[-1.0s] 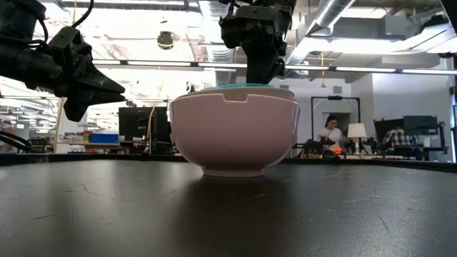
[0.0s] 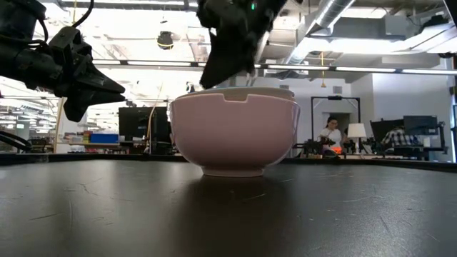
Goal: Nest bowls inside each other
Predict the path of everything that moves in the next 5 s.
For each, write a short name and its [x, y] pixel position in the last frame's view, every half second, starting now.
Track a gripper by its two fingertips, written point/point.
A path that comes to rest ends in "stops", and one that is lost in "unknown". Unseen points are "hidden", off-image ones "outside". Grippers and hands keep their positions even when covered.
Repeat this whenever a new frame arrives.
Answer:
right gripper: [200, 84]/[206, 90] [198, 96]/[203, 99] [241, 1]/[245, 4] [302, 31]/[304, 35] [335, 69]/[335, 72] [346, 95]/[346, 98] [348, 110]/[348, 113] stops

